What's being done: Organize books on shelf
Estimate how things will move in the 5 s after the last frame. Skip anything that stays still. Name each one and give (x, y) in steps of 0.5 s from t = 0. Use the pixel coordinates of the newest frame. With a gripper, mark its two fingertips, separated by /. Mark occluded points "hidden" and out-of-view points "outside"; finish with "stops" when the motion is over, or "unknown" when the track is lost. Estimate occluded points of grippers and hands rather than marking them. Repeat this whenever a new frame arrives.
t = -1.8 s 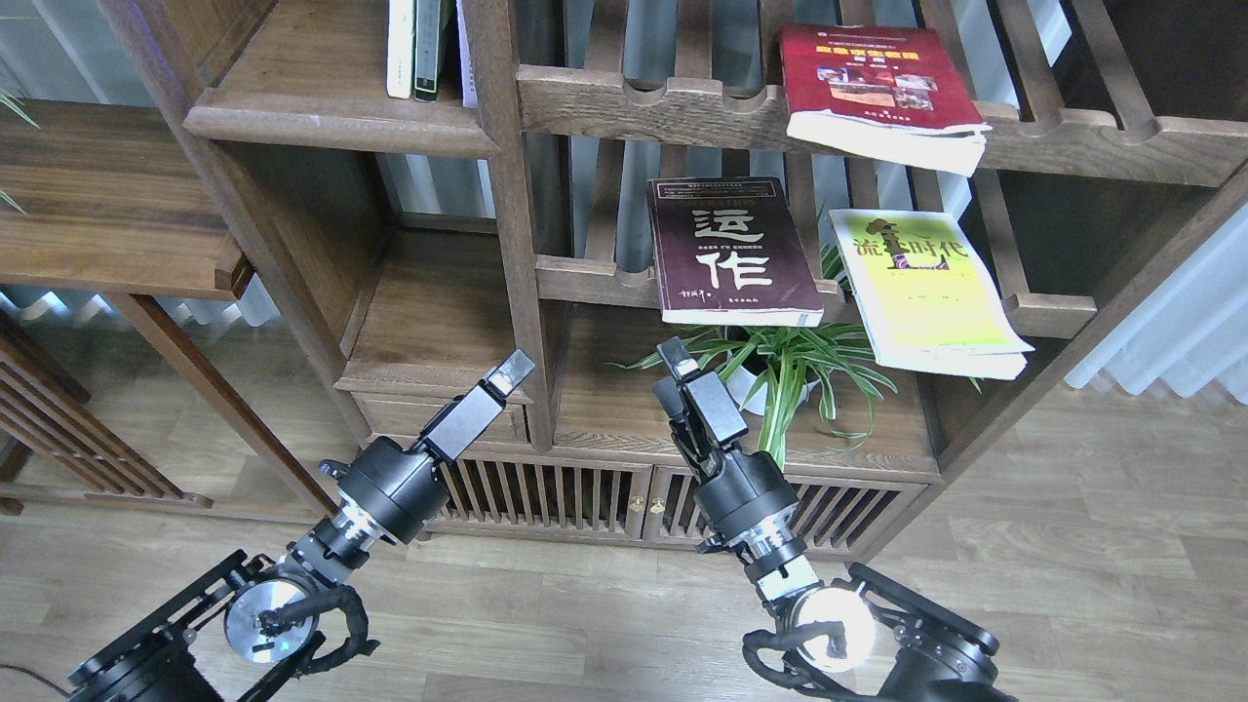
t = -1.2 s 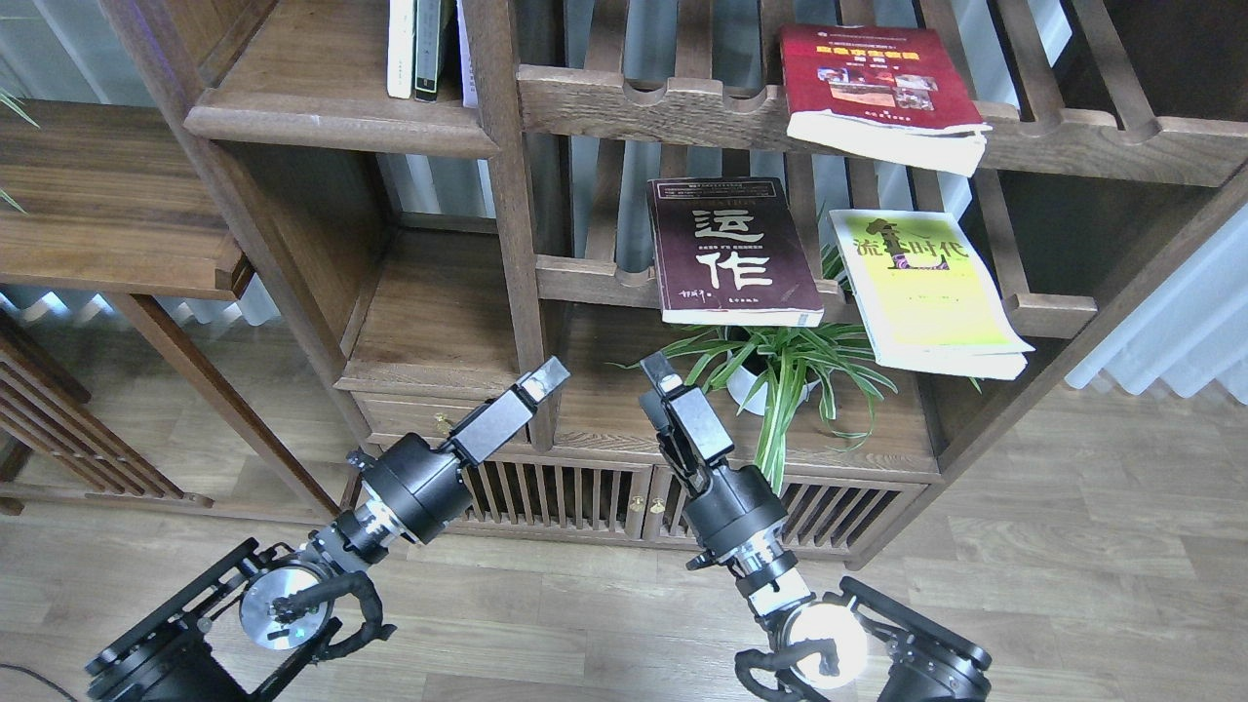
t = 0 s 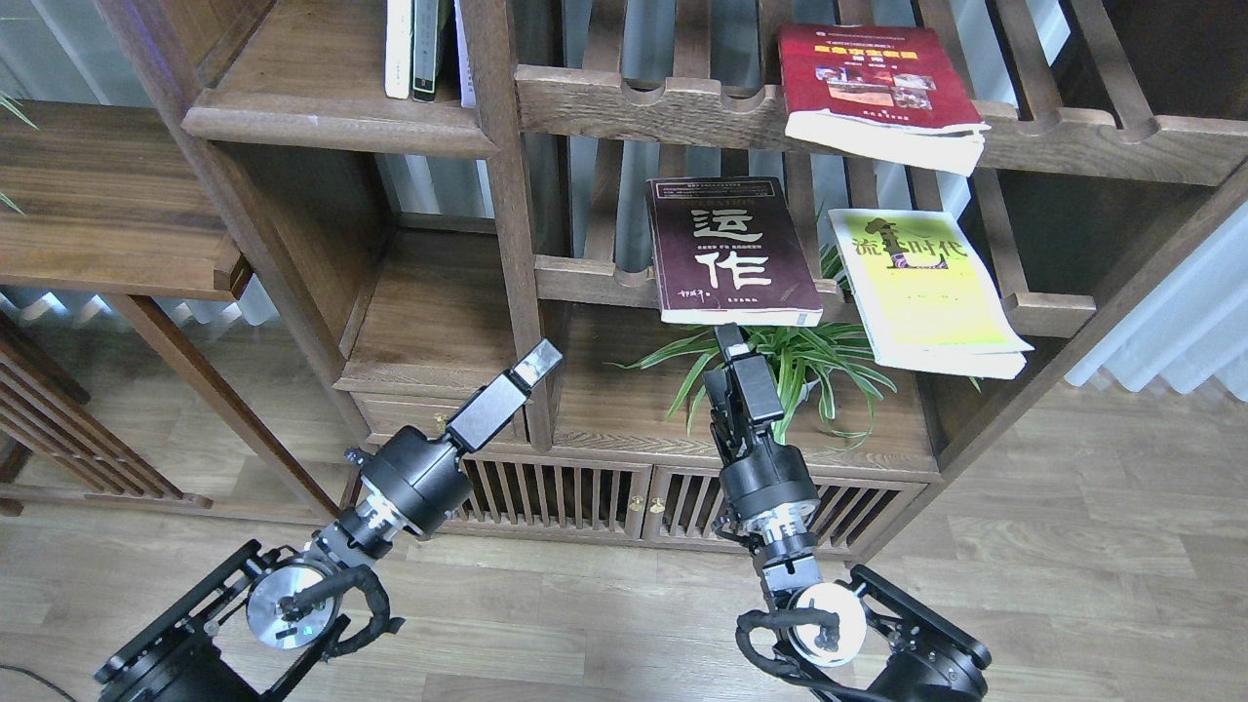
maroon book with white characters: (733, 250) (733, 250) (733, 250) (733, 250) (733, 250) (733, 250) (733, 250) (733, 250) (730, 244) (716, 269) (701, 281)
robot's left gripper: (517, 334)/(583, 406) (525, 339)/(591, 410) (541, 349)/(607, 421) (563, 351)/(628, 423) (566, 356)/(630, 430) (568, 362)/(631, 437) (564, 359)/(627, 432) (563, 363)/(626, 436) (558, 368)/(620, 440) (537, 367)/(602, 435) (468, 322)/(543, 382)
robot's right gripper: (758, 346)/(677, 366) (733, 374)/(656, 398) (745, 326)/(670, 349) (753, 307)/(679, 331) (763, 308)/(694, 331) (779, 285)/(709, 305) (782, 289)/(718, 308) (770, 283)/(747, 289) (754, 264)/(751, 265) (739, 300)/(736, 301) (730, 318)/(727, 319)

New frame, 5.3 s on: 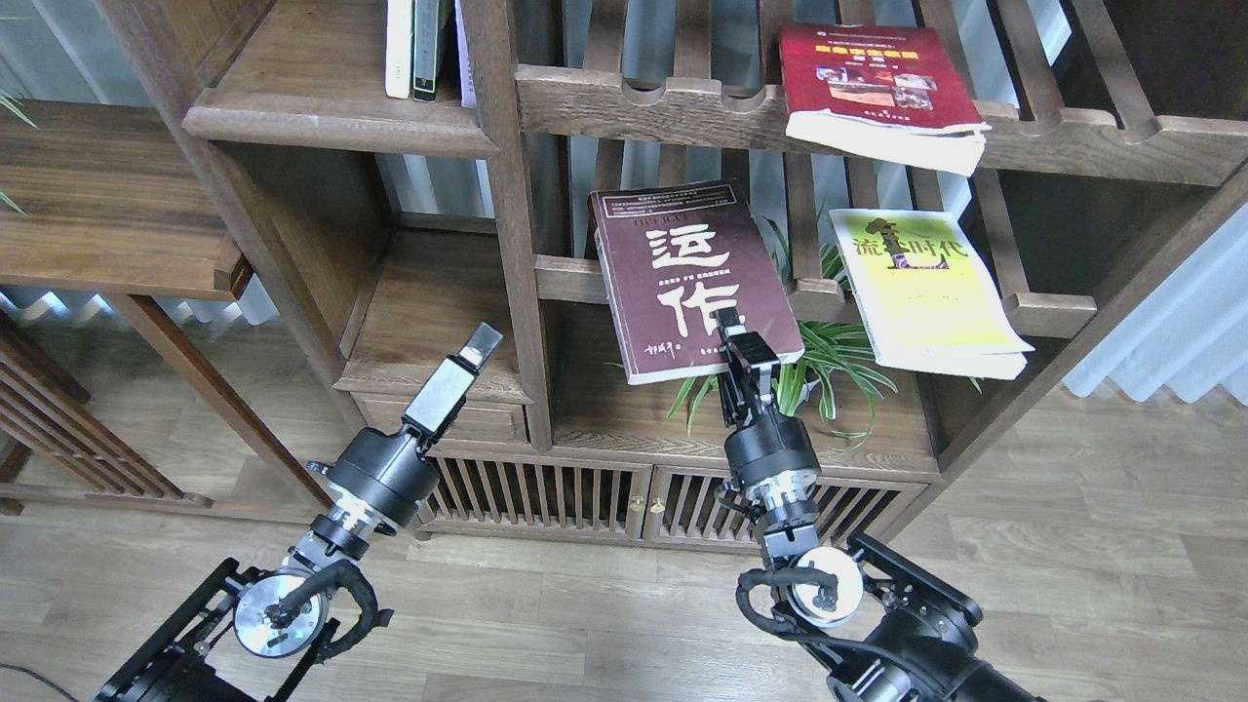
maroon book with white characters: (694, 283) (693, 309) (707, 326) (710, 338) (684, 349) (617, 370) (548, 413) (526, 432) (523, 440) (527, 444) (526, 450)
robot's left gripper: (451, 316)/(528, 372) (441, 329)/(518, 384) (438, 330)/(515, 385) (442, 330)/(519, 385) (445, 323)/(523, 376) (402, 350)/(475, 404) (429, 375)/(496, 430) (443, 383)/(506, 437) (469, 408)/(503, 441) (477, 412)/(503, 437) (487, 425)/(493, 432)
robot's right gripper: (722, 325)/(719, 326) (708, 337)/(705, 338) (753, 372)/(750, 373) (742, 375)/(739, 375) (717, 389)/(713, 390) (632, 429)/(629, 430) (606, 433)/(602, 435) (581, 457)/(577, 460) (580, 461)/(576, 464) (582, 466)/(578, 468) (586, 474)/(582, 477)

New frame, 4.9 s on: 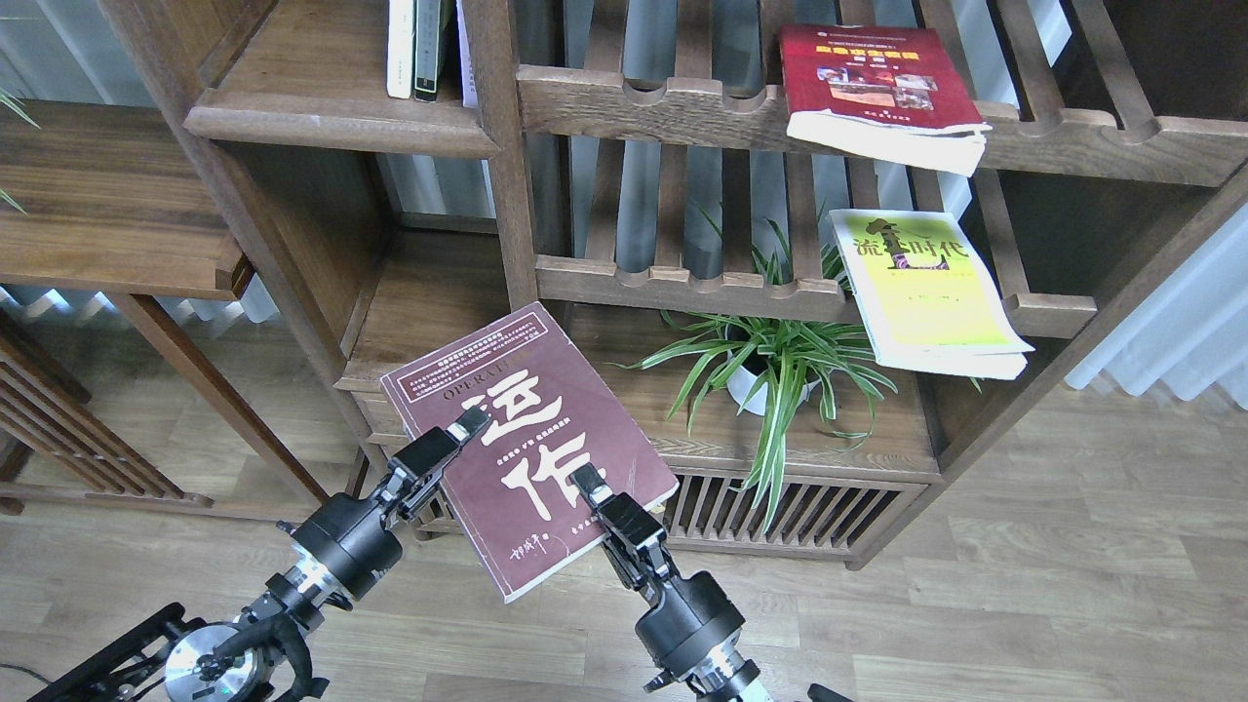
maroon book with white characters: (528, 449) (517, 454) (505, 456) (467, 426) (359, 325) (292, 242) (242, 108) (244, 35) (236, 20) (233, 9) (215, 8)
robot's left gripper: (489, 420)/(496, 427) (482, 428)/(490, 436) (470, 426)/(481, 437) (432, 386)/(440, 396) (307, 275)/(313, 280) (255, 211)/(258, 212) (199, 60)/(203, 63) outside outside outside outside
robot's right gripper: (584, 471)/(580, 474) (632, 456)/(569, 496) (656, 435)/(585, 475) (717, 403)/(647, 433) (715, 383)/(643, 414) (704, 356)/(632, 392) (703, 359)/(631, 395) (698, 366)/(625, 404) (697, 367)/(623, 405) (694, 371)/(619, 411) (667, 393)/(593, 439)

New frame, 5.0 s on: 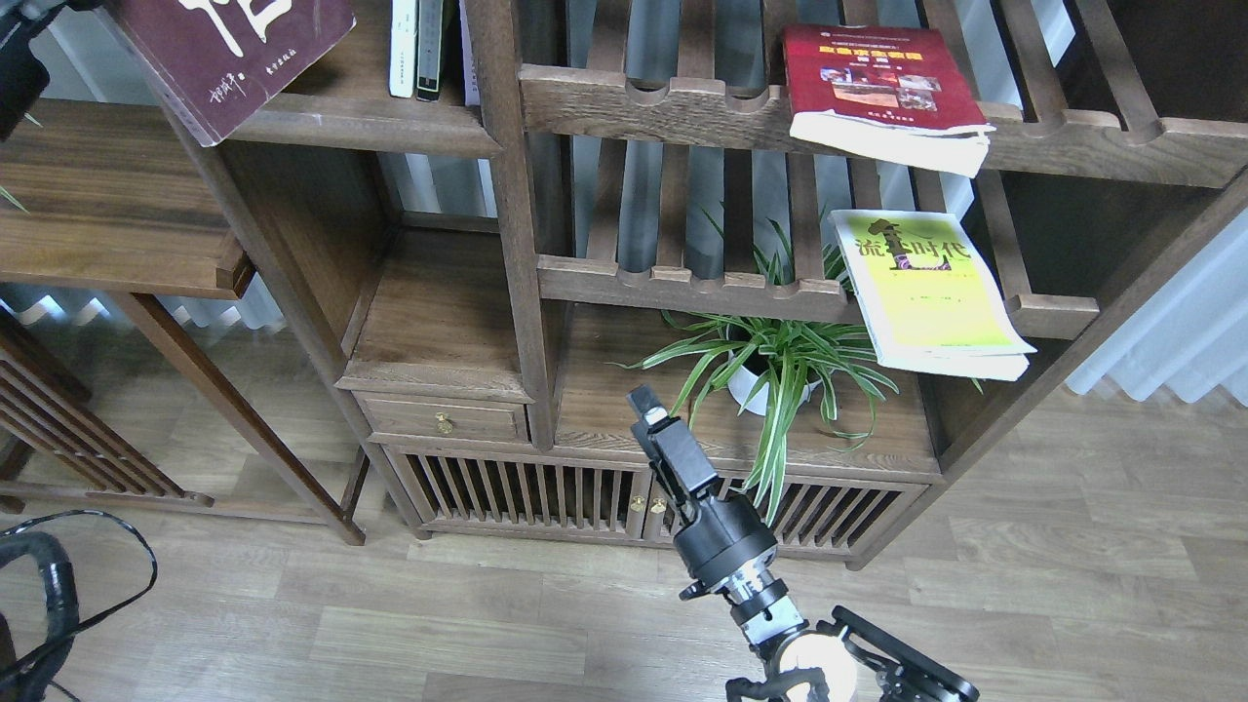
maroon book with white characters: (215, 8) (237, 4) (288, 4) (301, 2) (316, 2) (324, 2) (335, 4) (326, 4) (329, 8) stops
robot's right gripper: (667, 394)/(593, 440) (668, 398)/(595, 443) (675, 401)/(601, 445) (677, 401)/(603, 445) (675, 404)/(600, 448) (678, 412)/(604, 456) (680, 413)/(605, 456) (680, 413)/(605, 456) stops

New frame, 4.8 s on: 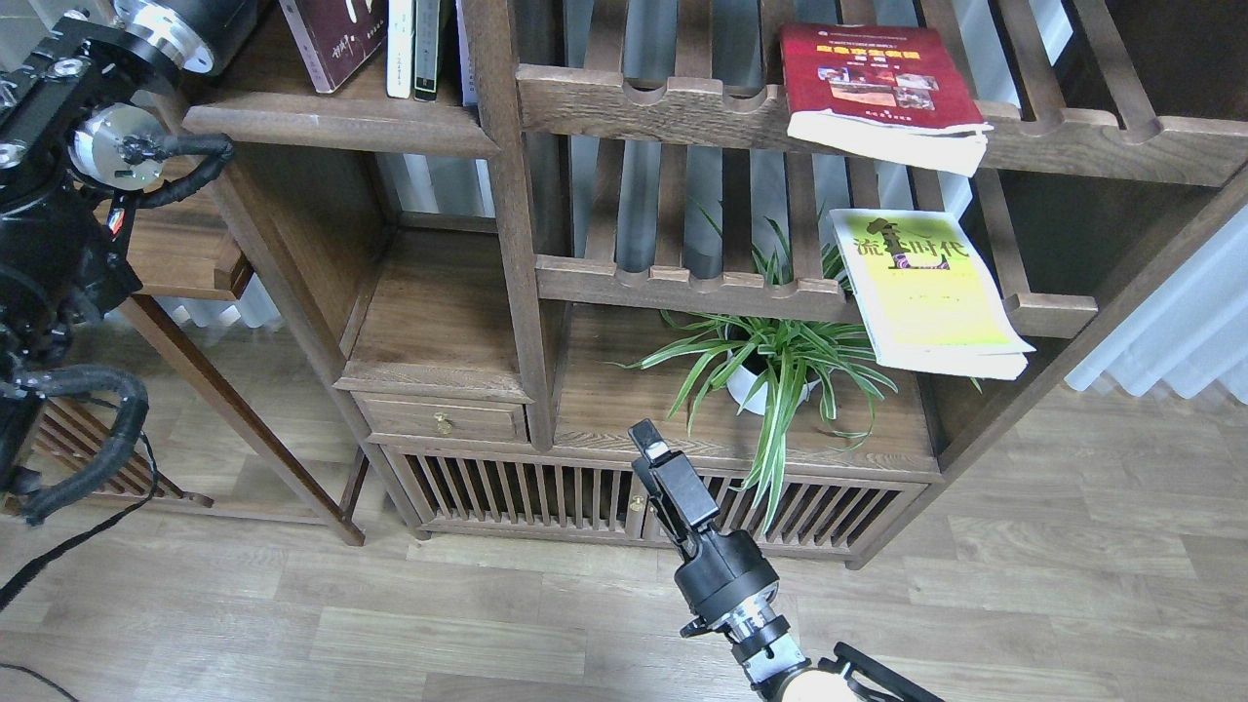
robot's left gripper: outside outside outside outside outside outside outside (369, 34)/(455, 103) (524, 190)/(591, 258) (548, 265)/(610, 339) (578, 297)/(634, 373)
robot's right gripper: (678, 421)/(604, 464) (679, 427)/(605, 470) (682, 429)/(608, 471) (685, 434)/(611, 476) (709, 420)/(632, 457) (717, 402)/(637, 437) (746, 370)/(663, 399) (770, 355)/(686, 381) (813, 355)/(730, 374) (876, 362)/(794, 361) (885, 353)/(803, 350)

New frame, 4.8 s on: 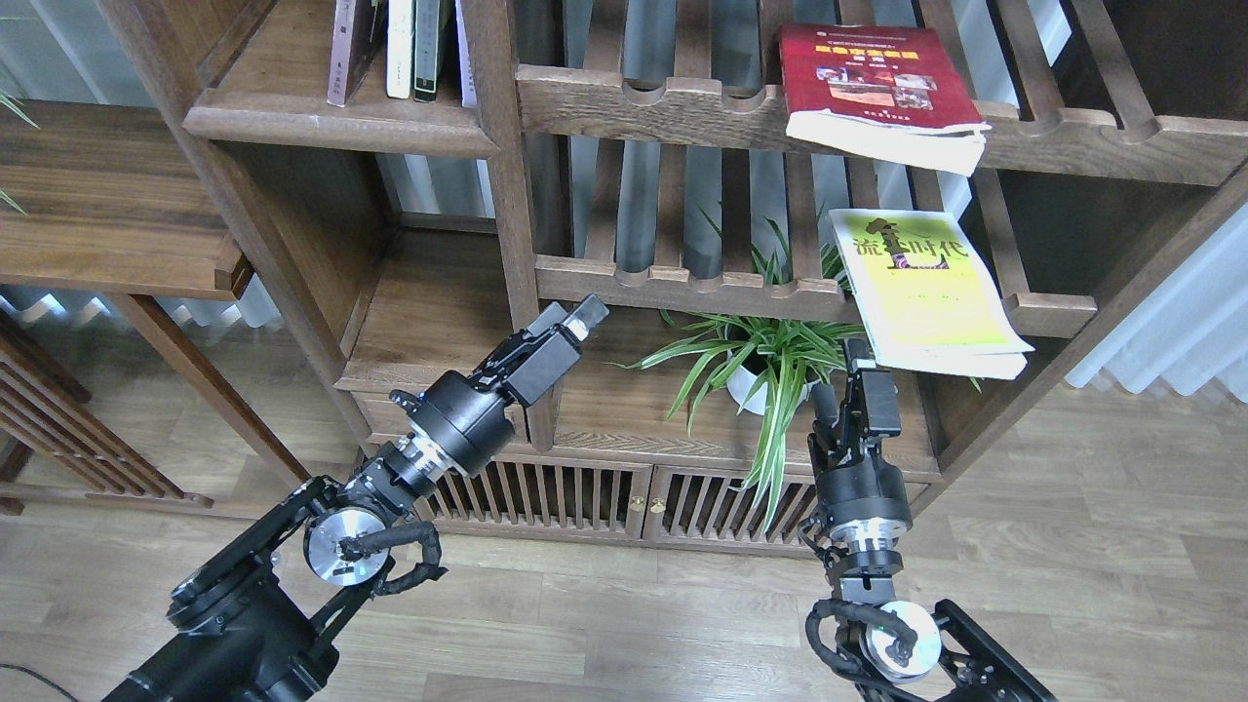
robot's left gripper: (565, 282)/(623, 357) (589, 318)/(642, 395) (593, 345)/(645, 422) (588, 356)/(639, 432) (587, 356)/(639, 431) (587, 356)/(638, 432) (589, 358)/(640, 434) (596, 362)/(644, 439) (591, 359)/(640, 435) (591, 359)/(640, 436) (573, 334)/(632, 408)
robot's right gripper: (878, 364)/(796, 362) (880, 368)/(800, 363) (871, 365)/(793, 373) (921, 336)/(842, 337) (935, 328)/(856, 330) (966, 318)/(886, 315) (966, 323)/(891, 320) (956, 327)/(907, 324) (943, 316)/(922, 315) (935, 317)/(930, 316) (916, 307)/(911, 306)

